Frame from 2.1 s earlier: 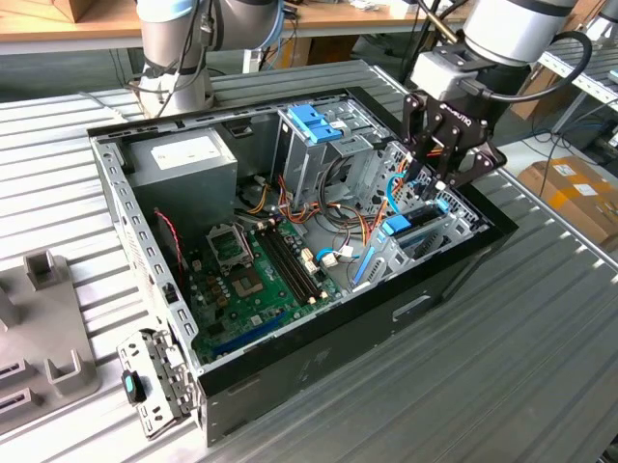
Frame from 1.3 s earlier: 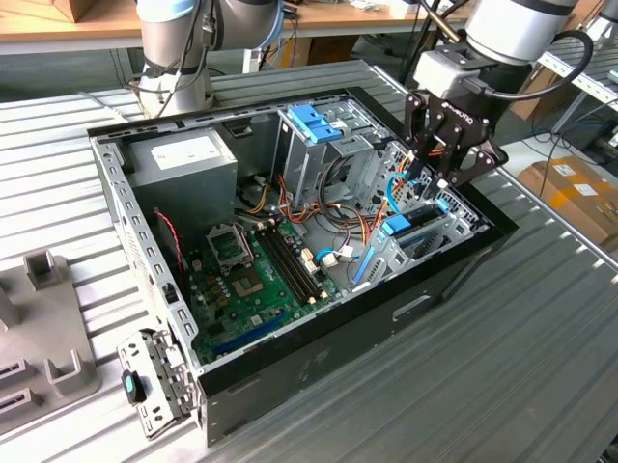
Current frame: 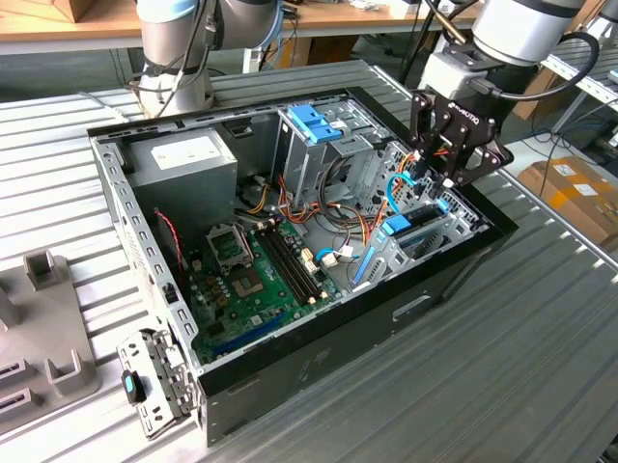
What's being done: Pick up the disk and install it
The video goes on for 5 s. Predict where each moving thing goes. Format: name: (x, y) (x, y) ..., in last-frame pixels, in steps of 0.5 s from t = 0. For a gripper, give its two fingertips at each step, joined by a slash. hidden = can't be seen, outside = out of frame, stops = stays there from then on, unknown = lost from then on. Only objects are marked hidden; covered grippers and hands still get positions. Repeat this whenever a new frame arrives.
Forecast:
gripper: (421, 176)/(438, 192) (419, 178)/(436, 194) (418, 179)/(435, 195) (417, 180)/(434, 196) (419, 183)/(432, 195) (424, 188)/(427, 191) stops

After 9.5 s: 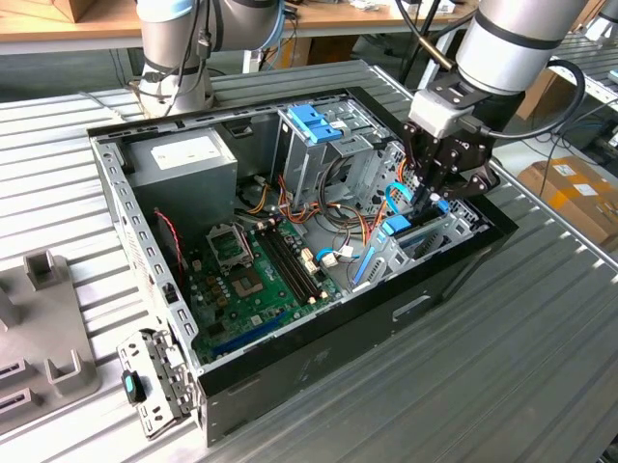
gripper: (422, 199)/(425, 202) (422, 199)/(425, 202) (422, 200)/(425, 203) (421, 200)/(425, 203) (420, 202)/(424, 205) (420, 203)/(423, 206) (419, 203)/(423, 206) (417, 202)/(425, 208) (414, 199)/(428, 211) (414, 198)/(429, 211) (421, 187)/(436, 200)

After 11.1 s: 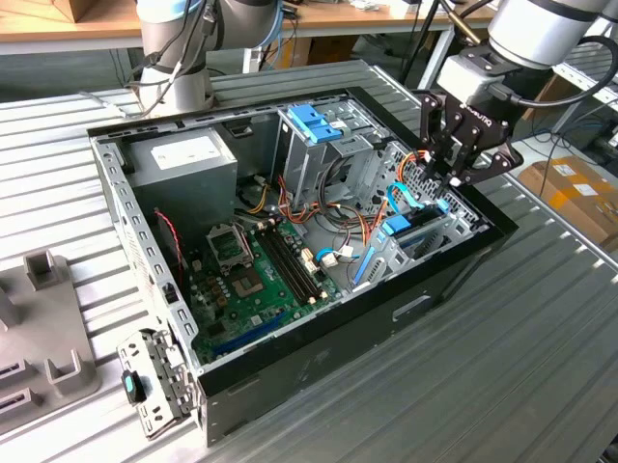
gripper: (430, 175)/(444, 188) (430, 175)/(444, 188) (429, 173)/(443, 186) (429, 171)/(442, 184) (428, 168)/(442, 181) (430, 164)/(444, 177) (433, 162)/(447, 174) (434, 161)/(449, 173) (436, 158)/(451, 170) (440, 156)/(454, 168) (440, 156)/(455, 167)

